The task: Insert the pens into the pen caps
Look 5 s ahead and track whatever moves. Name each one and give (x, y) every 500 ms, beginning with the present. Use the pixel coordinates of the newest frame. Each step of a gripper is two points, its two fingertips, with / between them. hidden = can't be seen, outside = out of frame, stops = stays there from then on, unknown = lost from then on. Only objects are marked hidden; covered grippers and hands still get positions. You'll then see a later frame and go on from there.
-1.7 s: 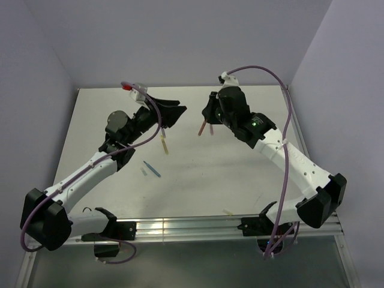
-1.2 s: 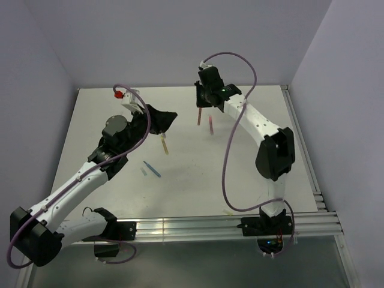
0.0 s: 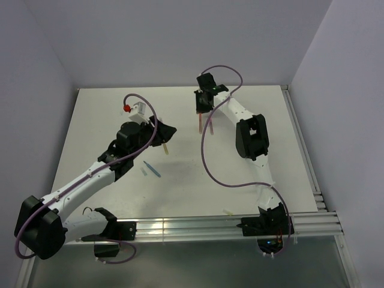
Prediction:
robot's left gripper: (168, 130)/(175, 128) (168, 133)/(176, 131) (167, 134)/(175, 131) (157, 136)/(165, 133) (151, 139)/(157, 135) (192, 167)/(200, 171) (217, 186)/(223, 197) (219, 204)/(223, 216) (219, 202)/(223, 213) (222, 204)/(226, 216) (224, 205)/(227, 217)
robot's right gripper: (198, 113)/(199, 113) (198, 115)/(200, 115) (198, 118)/(202, 117) (198, 114)/(203, 114) (192, 126)/(196, 125) (214, 116)/(218, 117) (217, 116)/(223, 117) (219, 117)/(224, 118) stops

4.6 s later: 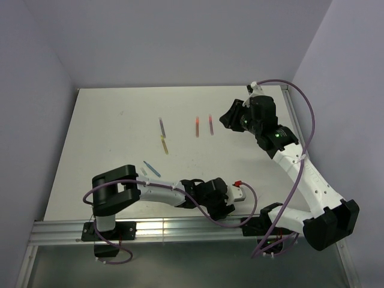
robot's left gripper: (222, 205)/(225, 217) (224, 205)/(227, 217) (227, 207)/(229, 217) (230, 211)/(230, 213) (224, 195)/(225, 196) (200, 165)/(201, 165) (184, 153)/(185, 153) (180, 153)/(185, 152) (171, 146)/(178, 144) (159, 142)/(166, 140) (154, 141)/(160, 138)
robot's right gripper: (221, 118)/(226, 119) (221, 119)/(226, 119) (221, 118)/(226, 119) (222, 119)/(227, 120) (221, 120)/(226, 120) (219, 121)/(224, 122) (216, 124)/(221, 125) (213, 127)/(218, 128) (208, 134)/(213, 134) (199, 157)/(200, 157) (192, 158)/(192, 158)

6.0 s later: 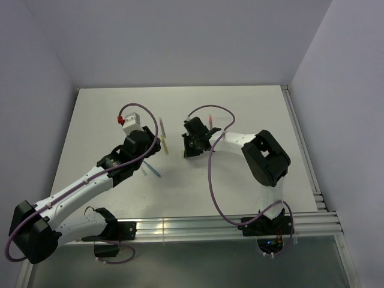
translucent yellow pen cap: (183, 154) (178, 154) (172, 153) (170, 153) hidden hidden hidden hidden hidden hidden hidden
robot's left gripper: (151, 141)/(158, 139) (150, 142)/(158, 139) (149, 142)/(156, 139) (147, 142)/(155, 139) (141, 142)/(151, 139) stops
robot's right gripper: (185, 156)/(185, 156) (182, 155)/(182, 155) (175, 143)/(178, 141) (171, 151)/(176, 145) (165, 153)/(171, 145) (166, 155)/(172, 146) (166, 158)/(171, 149) (169, 156)/(174, 149) (174, 155)/(176, 152) (180, 155)/(181, 154) (188, 156)/(189, 154)

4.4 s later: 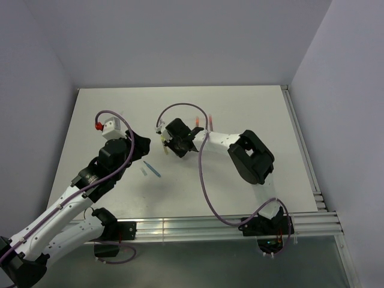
robot's left gripper: (138, 143)/(148, 139) (139, 143)/(149, 139) (140, 143)/(150, 140) (137, 142)/(147, 139) (133, 141)/(144, 137) (123, 142)/(134, 138) (118, 142)/(130, 138) stops
robot's right gripper: (178, 154)/(179, 152) (187, 156)/(188, 155) (189, 156)/(192, 153) (183, 133)/(189, 130) (186, 133)/(196, 139) (188, 139)/(193, 148) (186, 146)/(189, 155) (185, 149)/(188, 159) (187, 147)/(190, 157) (189, 146)/(192, 155) (192, 146)/(193, 152)

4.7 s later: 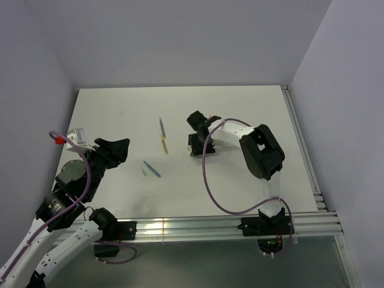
translucent yellow pen cap: (188, 150) (188, 146) (187, 142) (186, 140) (185, 140) (185, 140) (191, 134) (201, 125) (204, 125) (208, 125) (212, 124)
robot's left gripper: (116, 142)/(127, 138) (116, 142)/(127, 138) (116, 142)/(128, 138) (117, 142)/(128, 138) (117, 142)/(128, 138) (117, 142)/(128, 138) (131, 145)/(143, 141) (150, 151)/(161, 147) (160, 147)/(170, 144) (162, 147)/(170, 144) (161, 149)/(168, 147)
robot's right gripper: (191, 146)/(193, 155) (192, 146)/(193, 151) (190, 140)/(191, 146) (189, 138)/(190, 145) (186, 138)/(187, 144) (187, 141)/(187, 141) (199, 134)/(199, 134) (203, 122)/(203, 122) (207, 121)/(207, 121) (215, 119)/(215, 119) (215, 120)/(215, 120)

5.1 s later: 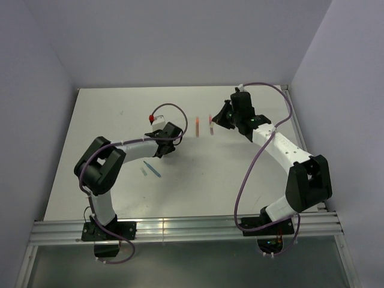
translucent yellow pen cap: (212, 124) (209, 122) (205, 119) (200, 117) (198, 118) (196, 120) (196, 120) (196, 121) (194, 122) (193, 123) (191, 123)
yellow pen: hidden hidden (182, 134) (189, 140) (190, 141) (189, 139) (188, 139) (188, 139) (188, 139) (187, 137) (186, 135)
robot's left gripper: (161, 149)/(167, 147) (164, 152)/(164, 152) (181, 139)/(181, 139) (187, 146)/(187, 147) (188, 147)/(188, 147) (186, 145)/(186, 145) (185, 144)/(185, 144) (185, 144)/(185, 144) (185, 144)/(185, 144) (185, 144)/(185, 144) (183, 140)/(183, 140)
robot's right gripper: (215, 120)/(215, 120) (215, 119)/(215, 119) (206, 114)/(206, 114) (202, 110)/(202, 110) (199, 112)/(199, 112) (198, 113)/(198, 113) (197, 114)/(197, 114) (197, 115)/(197, 115) (196, 115)/(196, 115) (194, 117)/(194, 117) (191, 117)/(191, 117)

